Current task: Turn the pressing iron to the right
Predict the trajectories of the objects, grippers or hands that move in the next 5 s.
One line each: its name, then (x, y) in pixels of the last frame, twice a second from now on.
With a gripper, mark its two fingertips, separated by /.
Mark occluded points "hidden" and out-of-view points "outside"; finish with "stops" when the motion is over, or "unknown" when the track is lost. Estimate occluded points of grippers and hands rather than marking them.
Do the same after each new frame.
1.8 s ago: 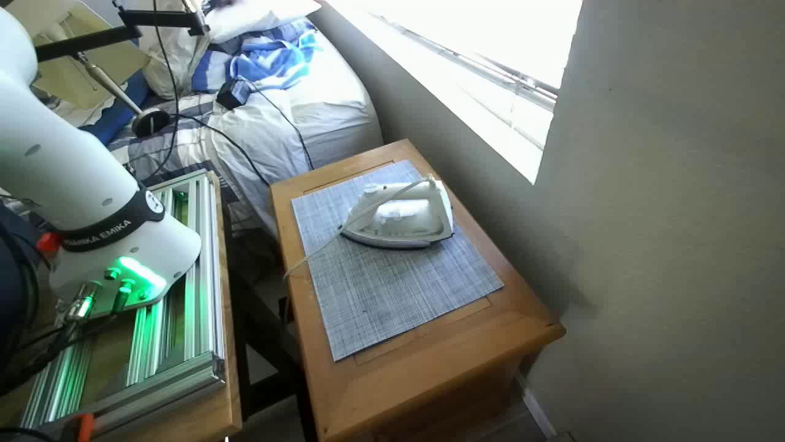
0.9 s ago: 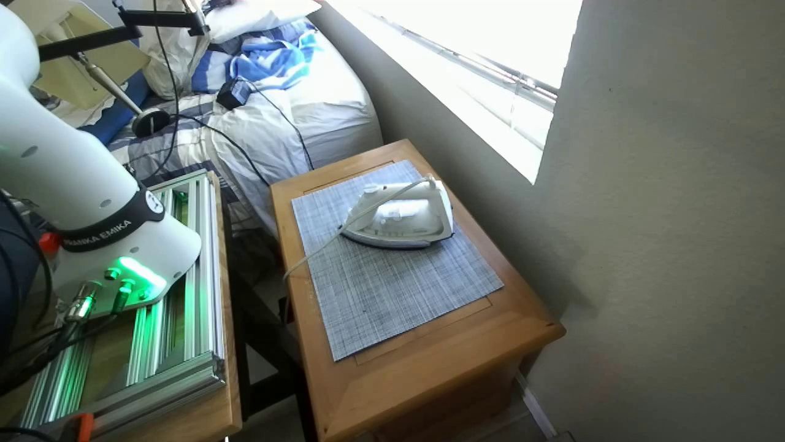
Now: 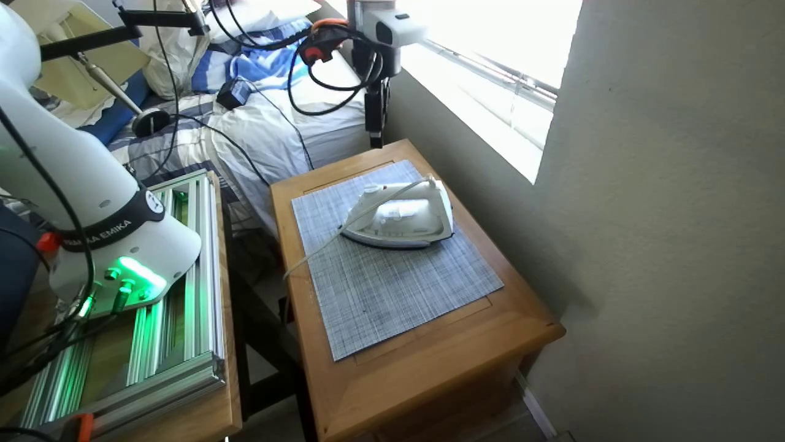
white pressing iron: (401, 216) (401, 216) (401, 216) (401, 216) (402, 218) (400, 220) (398, 218) (397, 212) (395, 207) (388, 217) (383, 225)
gripper: (377, 145)/(382, 123) (372, 174)/(380, 150) (375, 197)/(385, 171) (387, 207)/(394, 184) (391, 206)/(395, 195) (388, 211)/(391, 204) (387, 212)/(388, 212) (389, 204)/(389, 204) (381, 194)/(381, 194) (373, 202)/(373, 202) (372, 206)/(372, 206)

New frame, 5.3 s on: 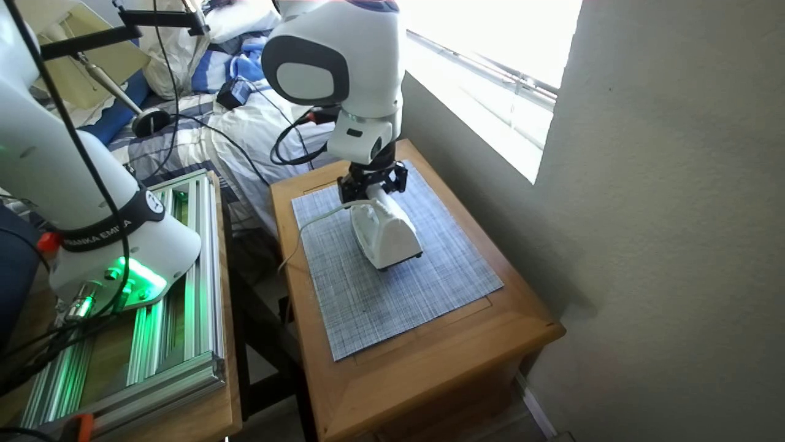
gripper: (373, 208)/(373, 208) (375, 212)/(375, 212) (374, 215)/(374, 215) (371, 217)/(378, 214) (368, 211)/(396, 201) (364, 193)/(405, 178) (364, 151)/(387, 137) (373, 134)/(376, 130) (371, 139)/(371, 139) (367, 142)/(367, 142) (362, 148)/(362, 148)

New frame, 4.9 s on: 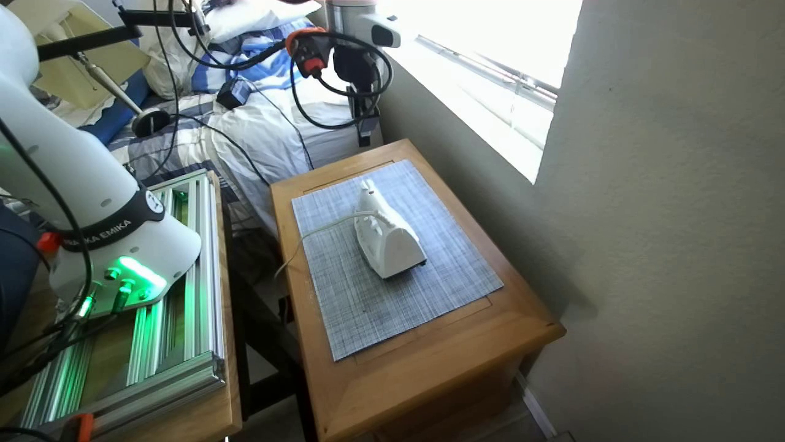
gripper: (365, 145)/(364, 145) (358, 157)/(358, 157) (357, 163)/(357, 163) (361, 169)/(361, 169) (363, 174)/(363, 174) (368, 180)/(368, 180) stops

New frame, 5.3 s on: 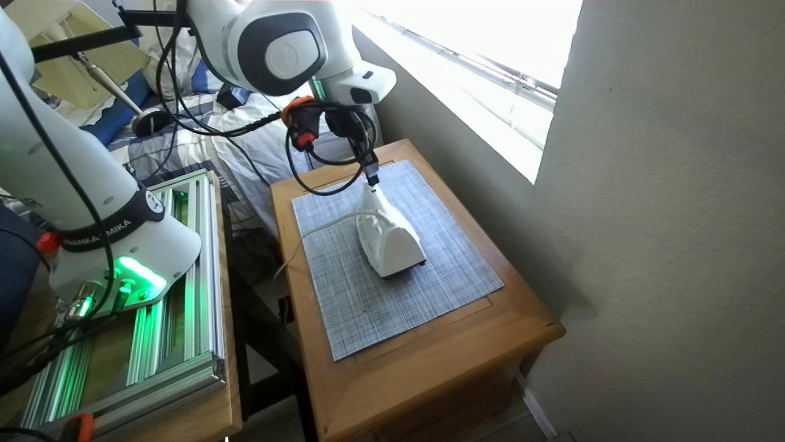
gripper: (374, 182)/(374, 181) (375, 181)/(375, 181) (375, 181)/(375, 181) (375, 181)/(375, 181) (375, 181)/(375, 181) (374, 183)/(374, 183) (375, 183)/(375, 183) (377, 176)/(374, 171) (376, 164)/(367, 149) (369, 141)/(359, 125) (356, 110)/(349, 96)

